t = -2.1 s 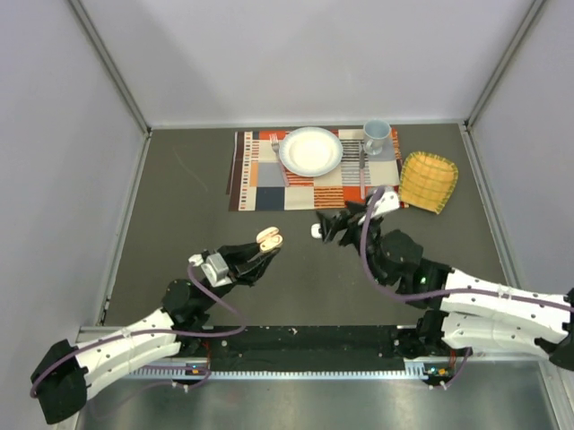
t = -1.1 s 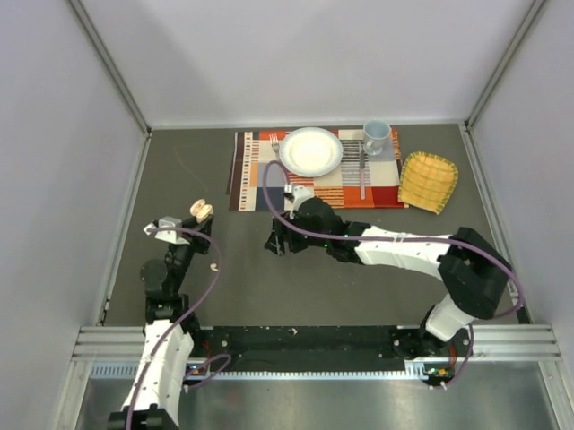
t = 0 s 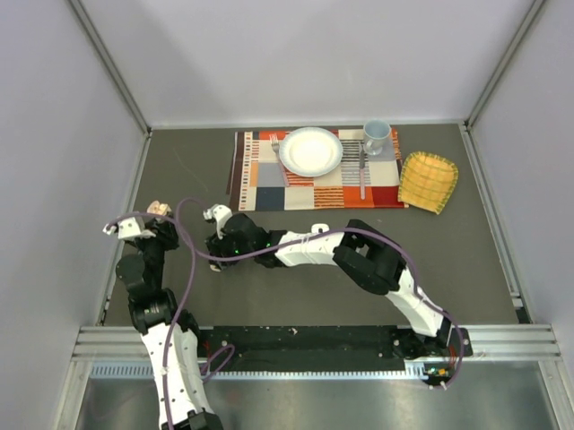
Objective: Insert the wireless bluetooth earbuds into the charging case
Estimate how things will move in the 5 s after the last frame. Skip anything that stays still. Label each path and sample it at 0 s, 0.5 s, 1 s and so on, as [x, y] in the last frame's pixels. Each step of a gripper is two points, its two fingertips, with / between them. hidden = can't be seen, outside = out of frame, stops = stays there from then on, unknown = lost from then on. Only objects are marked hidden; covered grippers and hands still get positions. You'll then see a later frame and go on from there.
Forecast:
peach earbud charging case: [159, 211] [157, 214] [157, 214] [158, 214] [159, 214] [164, 213] [195, 211] [237, 229] [268, 248] stops
peach wireless earbud: [214, 267] hidden hidden hidden hidden hidden hidden hidden hidden hidden [338, 271]
robot's left gripper: [162, 215]/[169, 213] [160, 219]/[168, 217] [161, 219]/[168, 217] [161, 219]/[169, 217] [162, 219]/[169, 217] [165, 218]/[173, 216] [198, 213]/[204, 215] [254, 231]/[258, 238] [273, 250]/[276, 258] stops
robot's right gripper: [210, 262]/[220, 252] [204, 272]/[213, 261] [207, 268]/[214, 260] [209, 269]/[216, 262] [211, 267]/[215, 263] [244, 262]/[247, 260] [306, 270]/[309, 268] [331, 259]/[336, 259] [340, 265]/[346, 266] [333, 258]/[347, 259] [333, 249]/[352, 261]

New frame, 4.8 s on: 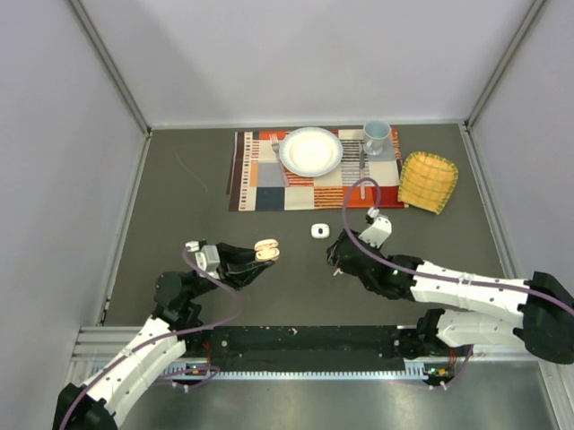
robot's right gripper: [330, 249]/[348, 256] [334, 247]/[358, 267] [346, 238]/[365, 260] [330, 250]/[349, 269] [336, 255]/[348, 269] [340, 261]/[350, 271] [341, 265]/[349, 274] [341, 266]/[349, 274] stops

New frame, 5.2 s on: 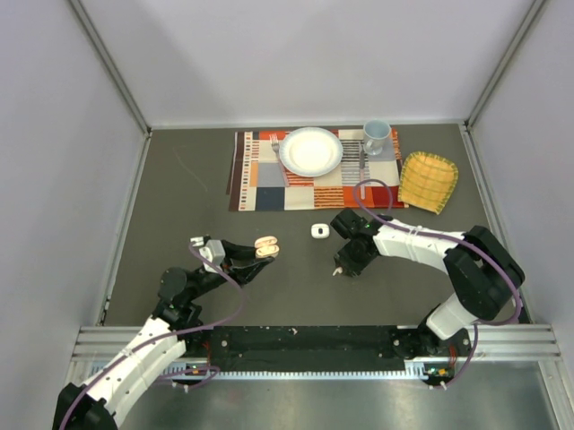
peach wireless earbud: [338, 271] [338, 271] [338, 271] [338, 271] [337, 271] [341, 264] [342, 238] [327, 231] [308, 232] [288, 234] [277, 239]
robot's right gripper: [340, 266]/[345, 272] [340, 267]/[345, 272] [340, 266]/[345, 272] [339, 265]/[345, 272] [340, 268]/[343, 271] [344, 262]/[346, 265] [347, 227]/[350, 229] [328, 217]/[331, 217] [303, 225]/[306, 224] [287, 233]/[290, 231] [274, 239]/[277, 237]

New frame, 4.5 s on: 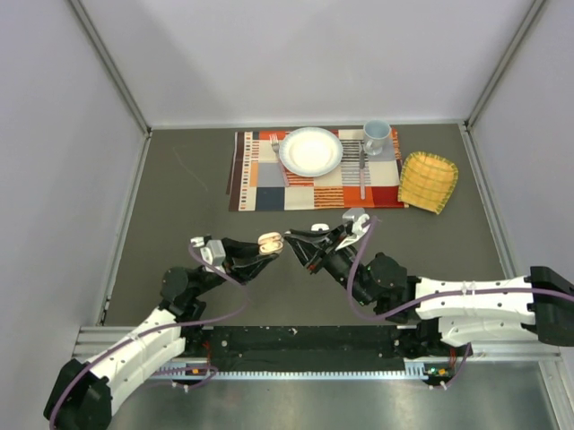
peach wireless earbud: [287, 234] [276, 240] [267, 244] [265, 245] stops
robot's right gripper: [286, 233]/[289, 231] [274, 240]/[276, 237] [266, 242]/[268, 240] [266, 241]/[268, 239] [266, 240]/[269, 238] [266, 240]/[269, 238] [265, 241]/[268, 239] [264, 242]/[267, 240] [263, 243]/[266, 241] [261, 244]/[266, 241] [259, 247]/[269, 240]

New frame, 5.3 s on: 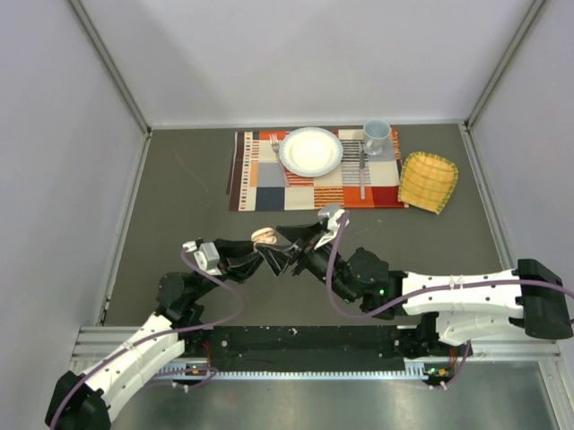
peach earbud charging case: [264, 238] [266, 242] [270, 247] [275, 255] [278, 258] [281, 259] [285, 260] [303, 257] [314, 254] [322, 251] [319, 253]
peach wireless earbud: [262, 241] [264, 245] [267, 251] [271, 259] hidden hidden hidden hidden hidden hidden hidden
robot's left gripper: [268, 240]/[272, 248] [267, 240]/[271, 248] [270, 246]/[274, 253] [279, 257]/[281, 265] [283, 262]/[285, 270] [284, 262]/[286, 270] [286, 259]/[288, 265] [304, 265]/[307, 265] [323, 264]/[326, 263] [324, 255]/[327, 253] [319, 257]/[325, 256]
robot's right gripper: [257, 243]/[277, 227] [272, 236]/[301, 221] [305, 213]/[333, 208] [291, 222]/[317, 218] [274, 240]/[297, 236] [278, 250]/[300, 247] [301, 243]/[327, 244] [339, 234]/[365, 243] [348, 231]/[375, 242] [349, 231]/[377, 241] [353, 231]/[380, 241]

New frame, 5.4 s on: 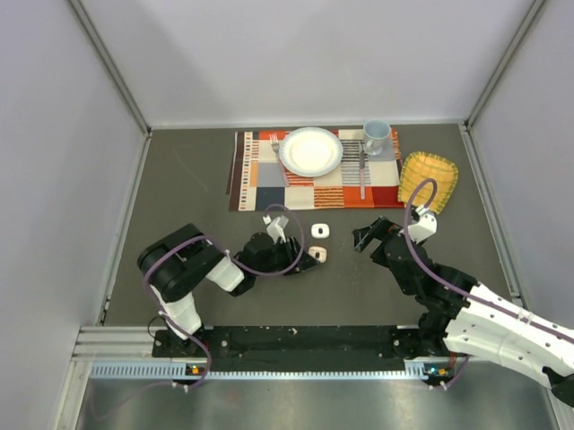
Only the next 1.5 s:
robot's left gripper: [314, 264]/[320, 262] [297, 261]/[305, 262] [228, 238]/[255, 238] [223, 245]/[252, 246]
robot's right gripper: [356, 230]/[382, 241] [356, 231]/[383, 242] [365, 231]/[397, 238] [369, 226]/[397, 233]

